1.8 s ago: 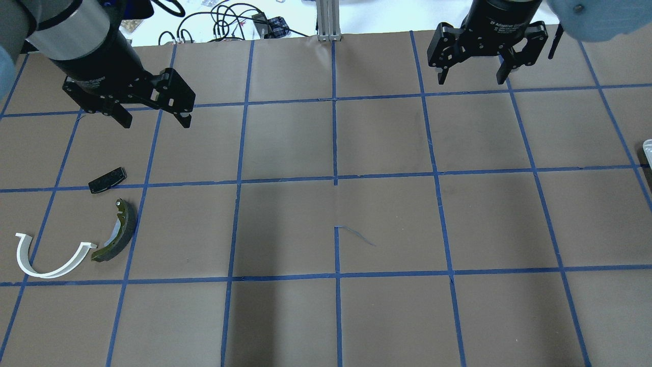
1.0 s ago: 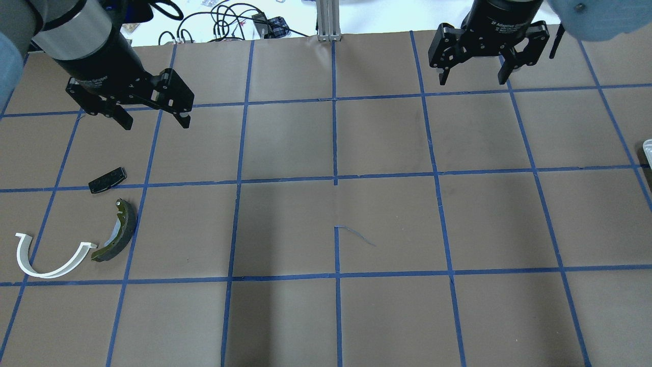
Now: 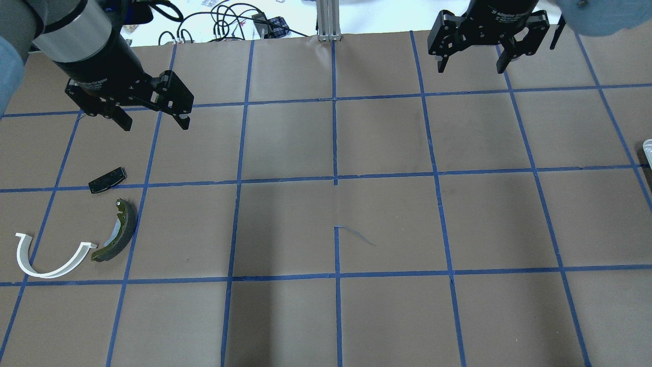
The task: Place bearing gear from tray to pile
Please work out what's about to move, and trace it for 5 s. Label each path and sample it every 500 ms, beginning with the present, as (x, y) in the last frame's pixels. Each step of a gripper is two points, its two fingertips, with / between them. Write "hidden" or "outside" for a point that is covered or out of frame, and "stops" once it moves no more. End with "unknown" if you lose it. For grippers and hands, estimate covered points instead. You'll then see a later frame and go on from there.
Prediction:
robot's right gripper: (466, 67)/(520, 66) (581, 68)/(633, 61) outside outside outside outside outside outside outside outside outside

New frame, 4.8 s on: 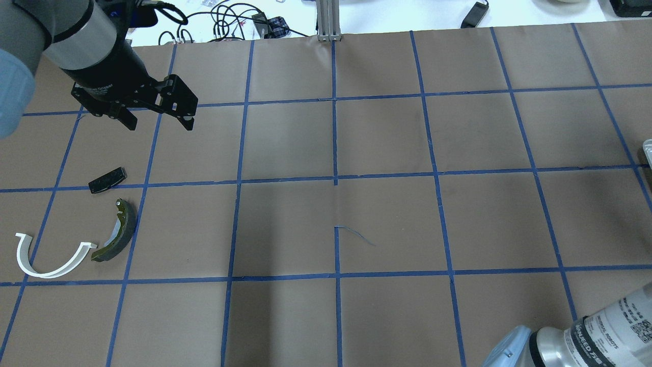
small black bearing gear: hidden hidden hidden (535, 168) (419, 183) (353, 188) (327, 188) (325, 189) stops
robot's left gripper: (138, 126)/(190, 126) (138, 126)/(190, 126) (137, 126)/(189, 126) (136, 128)/(188, 128) (136, 135)/(189, 135) (139, 138)/(191, 138) (137, 138)/(189, 138) (140, 137)/(192, 135) (204, 134)/(251, 124) (269, 142)/(311, 138) (298, 171)/(336, 170)
robot's right gripper: outside outside (637, 147)/(645, 145) (538, 178)/(549, 177) (418, 185)/(428, 187) (350, 191)/(360, 194) (325, 191)/(335, 195) (322, 184)/(354, 196) (376, 166)/(414, 170) (476, 154)/(518, 147) (575, 161)/(614, 146)

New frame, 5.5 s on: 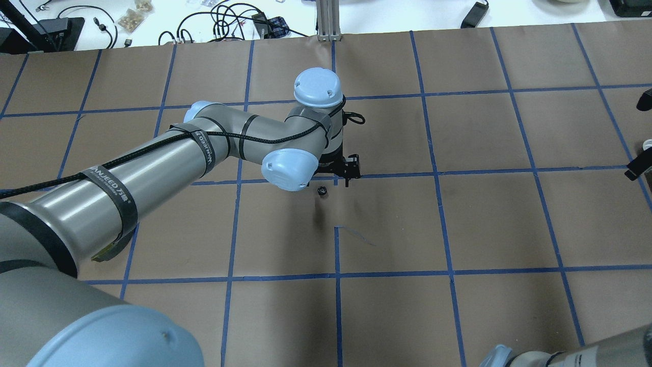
small black bearing gear: (322, 191) (322, 191) (322, 191) (322, 191) (323, 190) (317, 184) (280, 167) (199, 163) (135, 173) (105, 186) (90, 195)
robot's left gripper: (308, 183)/(344, 183) (303, 182)/(338, 184) (303, 187)/(336, 188) (309, 190)/(337, 190) (319, 192)/(332, 192) (320, 187)/(329, 187) (277, 166)/(286, 165) (199, 158)/(208, 156) (131, 172)/(140, 171) (81, 185)/(90, 185) (68, 185)/(85, 186)
robot's right gripper: (631, 174)/outside outside outside outside outside outside outside outside outside (640, 170)/(649, 167) (529, 175)/(540, 175)

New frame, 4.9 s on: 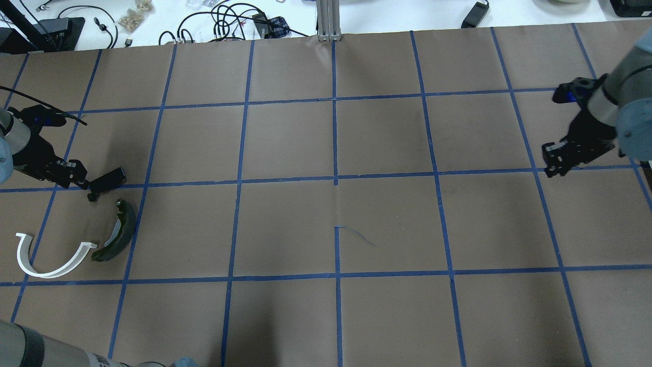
small black bearing gear: (92, 197) (84, 190) (80, 185) (80, 185) (80, 185) hidden hidden hidden (80, 185) (80, 185) hidden
small black bearing gear: (554, 172) (451, 185) (368, 192) (333, 195) (327, 197) (327, 197) (327, 197) (327, 197) (327, 197) (327, 197) (316, 190)
robot's left gripper: (71, 186)/(83, 186) (56, 176)/(91, 177) (68, 166)/(105, 167) (97, 162)/(135, 161) (134, 160)/(172, 159) (200, 171)/(239, 166) (268, 181)/(304, 174) (300, 193)/(335, 187) (307, 199)/(338, 194) (317, 201)/(331, 199) (321, 197)/(330, 196)
robot's right gripper: (552, 174)/(562, 173) (450, 188)/(461, 189) (367, 196)/(377, 199) (329, 197)/(341, 201) (330, 175)/(364, 183) (394, 131)/(436, 131) (434, 100)/(484, 96) (416, 100)/(470, 103) (415, 91)/(468, 93) (416, 91)/(469, 89) (416, 88)/(469, 86)

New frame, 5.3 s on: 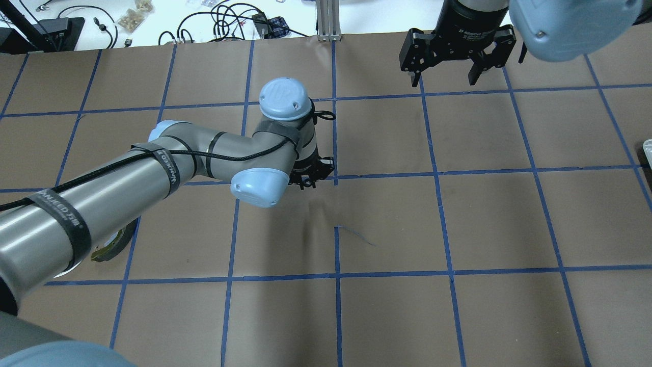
small black bearing gear: (307, 183) (233, 169) (158, 166) (96, 191) (76, 210) (90, 215) stops
robot's left gripper: (302, 186)/(311, 185) (221, 166)/(231, 164) (136, 171)/(147, 170) (71, 202)/(81, 202) (66, 214)/(75, 214) (54, 209)/(83, 210) (68, 177)/(107, 179) (131, 139)/(176, 135) (162, 114)/(217, 108) (151, 90)/(204, 84) (145, 102)/(198, 96)

